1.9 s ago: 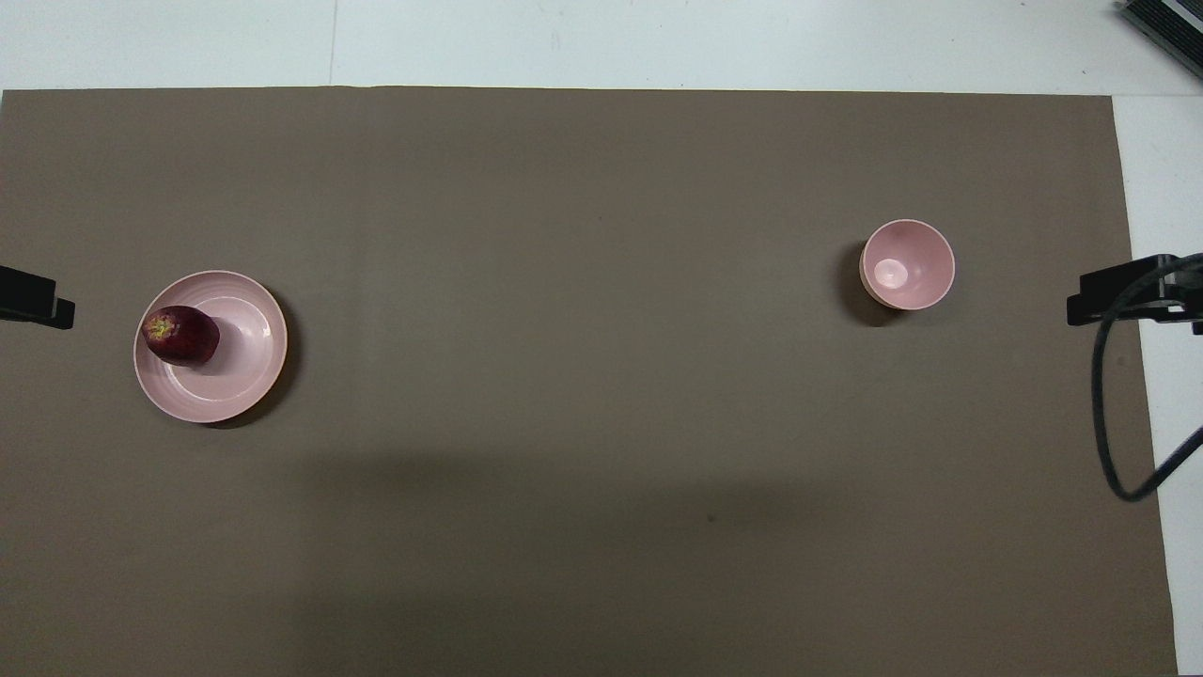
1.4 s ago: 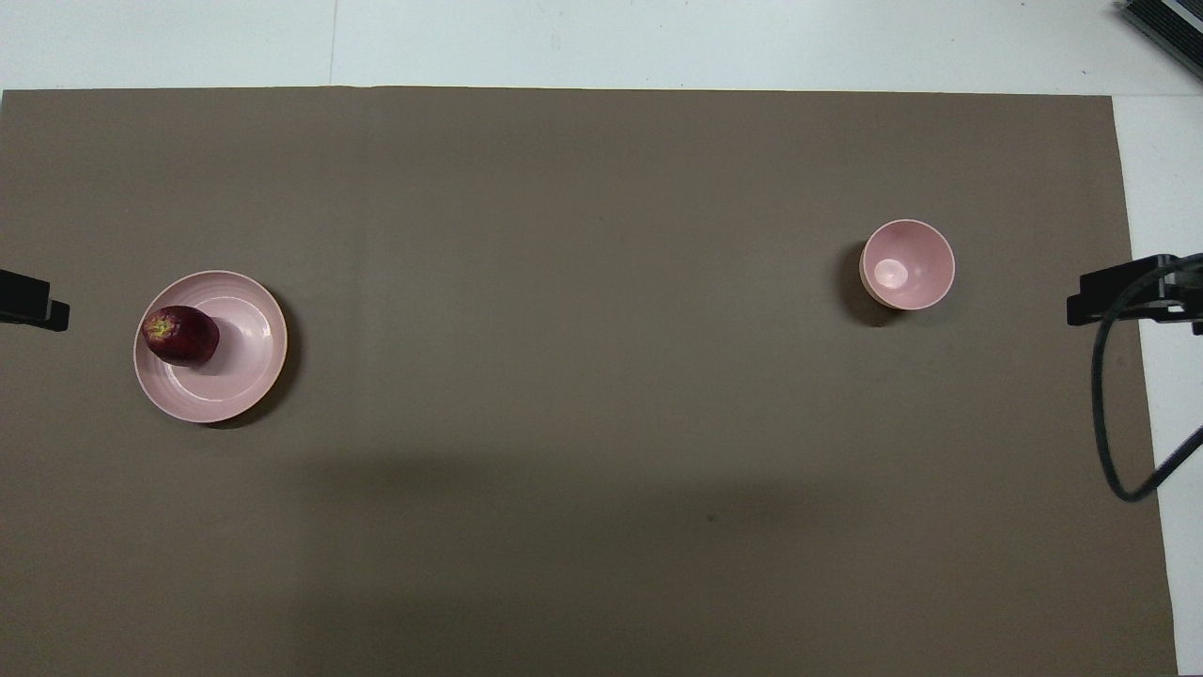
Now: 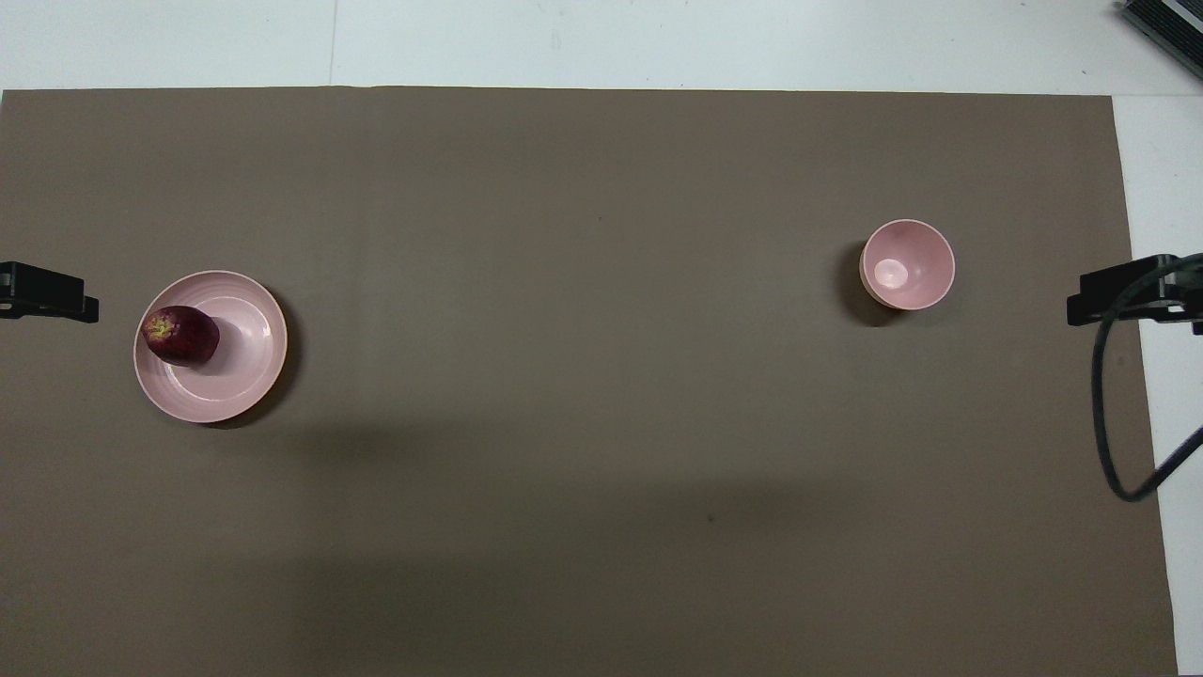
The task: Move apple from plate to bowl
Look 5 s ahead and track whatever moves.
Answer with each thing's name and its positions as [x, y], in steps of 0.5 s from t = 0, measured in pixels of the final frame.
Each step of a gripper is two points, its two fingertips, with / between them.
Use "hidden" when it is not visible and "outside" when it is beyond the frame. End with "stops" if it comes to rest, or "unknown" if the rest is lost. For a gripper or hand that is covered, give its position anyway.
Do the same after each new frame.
dark red apple: [180, 337] [180, 337] [180, 337] [180, 337] [184, 335] [188, 333] [188, 328] [195, 319] [207, 309] [215, 308] [241, 321]
robot's left gripper: [85, 310]/outside [129, 316]/[45, 323] [184, 319]/[112, 326] [209, 333]/[141, 339] [213, 337]/[154, 343] [215, 334]/[162, 339] [214, 330]/[161, 335] [219, 322]/[166, 326] [230, 316]/[177, 318] [243, 311]/[189, 312] [251, 327]/[196, 335]

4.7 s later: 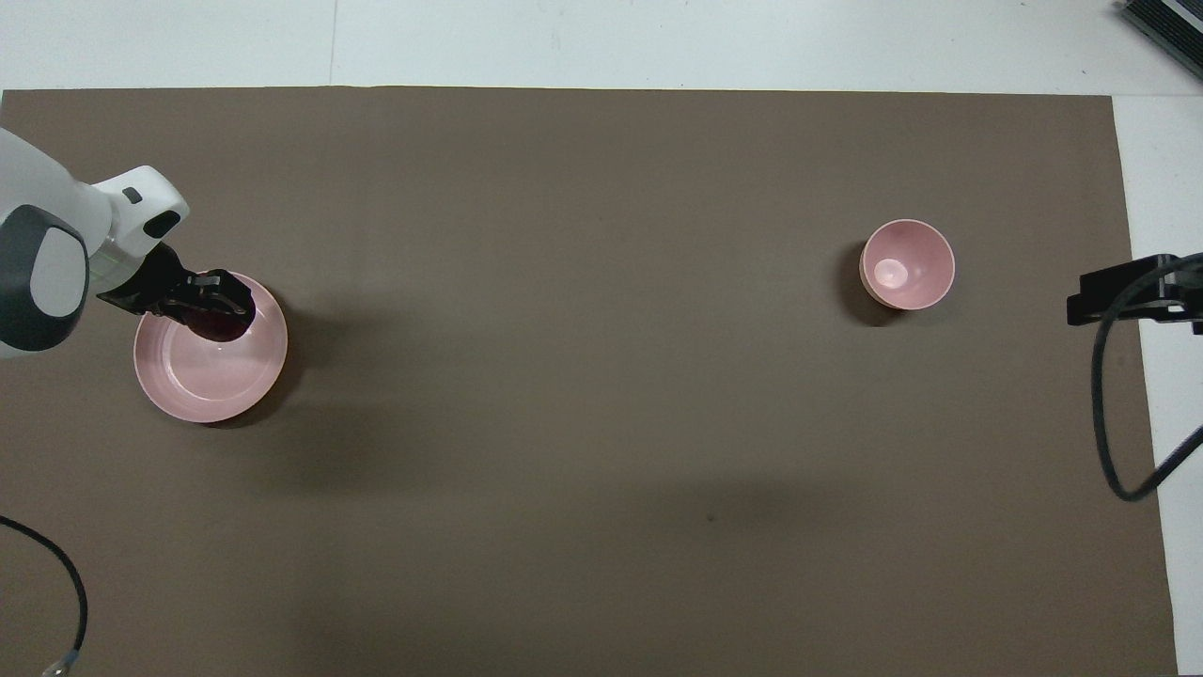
dark red apple: [218, 310] [252, 327] [297, 330] [375, 303] [447, 288] [566, 302] [670, 325] [724, 342] [765, 360] [791, 366] [802, 371]
robot's left gripper: [245, 314]/[190, 316] [261, 331]/[206, 344] [326, 318]/[281, 353] [404, 275]/[371, 333] [469, 251]/[440, 321] [595, 263]/[567, 340] [707, 291]/[680, 373] [749, 299]/[722, 383] [792, 316]/[765, 403] [818, 317]/[794, 406] [828, 327]/[803, 416]
robot's right gripper: [1198, 319]/[1079, 309] [1198, 318]/[1079, 309] [1198, 318]/[1079, 309] [1198, 318]/[1079, 309] outside/[1092, 310] [1077, 300]/[988, 280] [924, 317]/[856, 296] [869, 332]/[818, 316] [830, 344]/[789, 340] [806, 357]/[767, 355] [805, 367]/[771, 365]

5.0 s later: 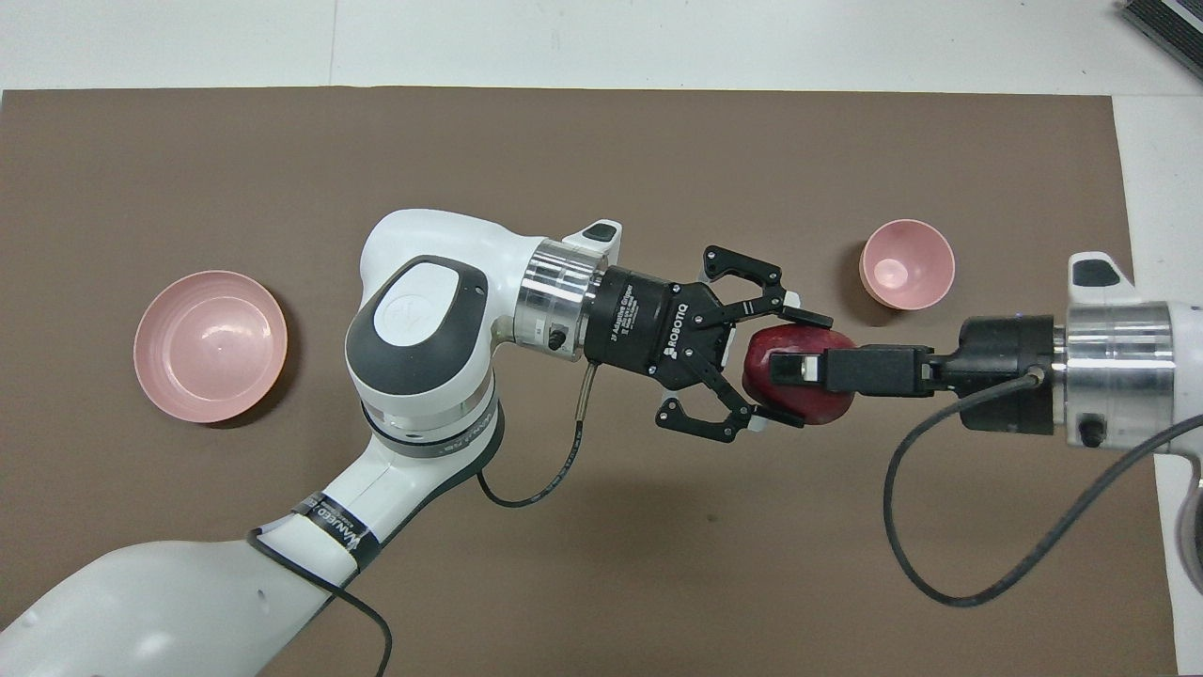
dark red apple: [801, 372] [832, 352] [886, 328] [946, 306] [990, 295] [1000, 239] [1004, 208] [991, 216] [960, 225] [929, 238] [921, 244]
robot's left gripper: [828, 327]/[803, 416] [820, 303]/[792, 413] [766, 327]/[729, 417] [711, 319]/[668, 392] [640, 297]/[595, 362] [582, 288]/[525, 334] [528, 283]/[460, 301] [439, 269]/[368, 260] [334, 274]/[252, 261] [281, 272]/[190, 261] [187, 264]/[93, 266]
robot's right gripper: [805, 367]/[771, 365] [835, 350]/[801, 344] [890, 325]/[851, 317] [963, 305]/[909, 296] [1030, 290]/[959, 290] [1075, 228]/[995, 238] [1046, 198]/[970, 207] [1036, 211]/[958, 215] [999, 223]/[927, 220] [966, 247]/[902, 238] [962, 254]/[900, 244]

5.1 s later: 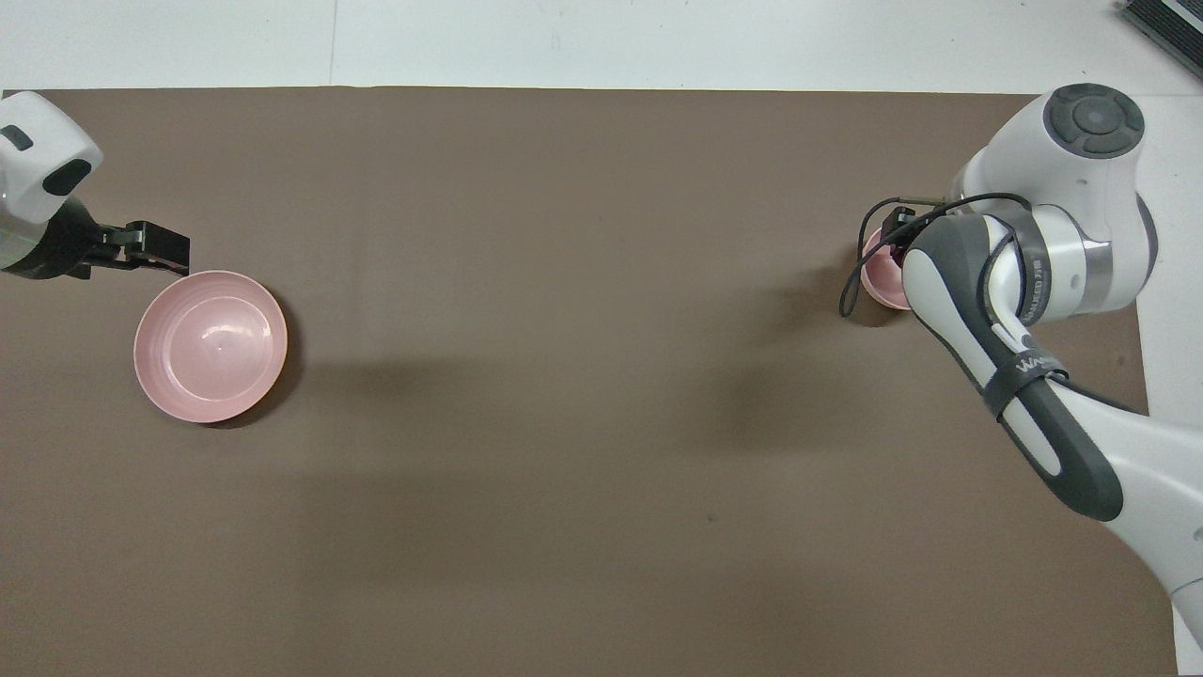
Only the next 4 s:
robot's left gripper: [181, 264]/[87, 267] [202, 260]/[108, 259] [135, 271]/[27, 264] [112, 332]/outside [123, 331]/[15, 328] [117, 323]/[9, 320] [111, 325]/[3, 323] [110, 325]/[2, 323] [111, 345]/[3, 343]
robot's right gripper: [961, 255]/[899, 245] [958, 265]/[890, 253] [966, 255]/[895, 243] [1034, 214]/[952, 198] [1110, 235]/[1012, 218] [1155, 291]/[1046, 275] [1172, 305]/[1059, 289] [1169, 306]/[1057, 289] [1173, 319]/[1059, 309]

